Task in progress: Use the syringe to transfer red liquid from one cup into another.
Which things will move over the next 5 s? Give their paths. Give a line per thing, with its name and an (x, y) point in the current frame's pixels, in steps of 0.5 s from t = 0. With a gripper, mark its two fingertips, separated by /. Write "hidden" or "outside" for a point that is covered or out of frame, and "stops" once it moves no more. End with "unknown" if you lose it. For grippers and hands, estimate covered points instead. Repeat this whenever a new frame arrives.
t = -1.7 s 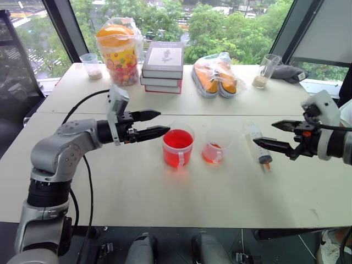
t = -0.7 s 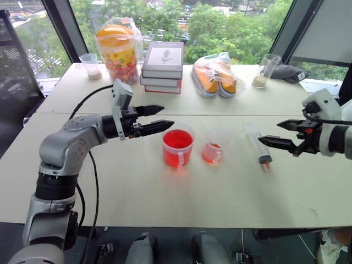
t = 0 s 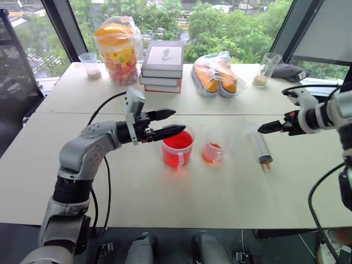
clear plastic syringe: (259, 144) (259, 122) (258, 100) (232, 66) (196, 90) (180, 118) (175, 123) (174, 122) (178, 119) (179, 116) (179, 114)
left gripper: (186, 127)/(176, 112) (182, 126)/(172, 111) (178, 126)/(167, 110) (173, 120)/(163, 105) (170, 115)/(161, 101) (172, 114)/(165, 98) (178, 109)/(171, 95) (180, 104)/(177, 98) (185, 98)/(182, 95) (187, 92)/(184, 88) (187, 88)/(184, 84)
right gripper: (257, 131)/(261, 128) (254, 114)/(258, 112) (251, 98)/(255, 96) (222, 70)/(235, 64) (186, 96)/(200, 89) (171, 122)/(184, 113) (167, 126)/(179, 118) (166, 126)/(179, 117) (169, 125)/(182, 116) (171, 122)/(184, 114) (171, 122)/(184, 114)

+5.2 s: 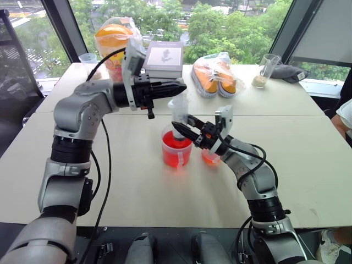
clear plastic syringe: (179, 113) (179, 111) (177, 104) (198, 67) (214, 81) (223, 100) (225, 103) (224, 106) (224, 107) (227, 95) (227, 94)
left gripper: (187, 87)/(184, 84) (186, 85)/(183, 81) (175, 97)/(167, 83) (168, 103)/(159, 86) (192, 93)/(183, 75) (220, 87)/(210, 68) (240, 94)/(228, 75) (237, 83)/(234, 80) (232, 87)/(230, 83) (227, 94)/(218, 82) (192, 95)/(181, 80)
right gripper: (171, 122)/(184, 114) (171, 121)/(184, 113) (169, 116)/(182, 107) (186, 82)/(203, 74) (203, 94)/(219, 87) (213, 110)/(228, 104) (214, 112)/(229, 106) (212, 113)/(228, 107) (212, 113)/(228, 106) (214, 104)/(232, 95) (215, 104)/(232, 94)

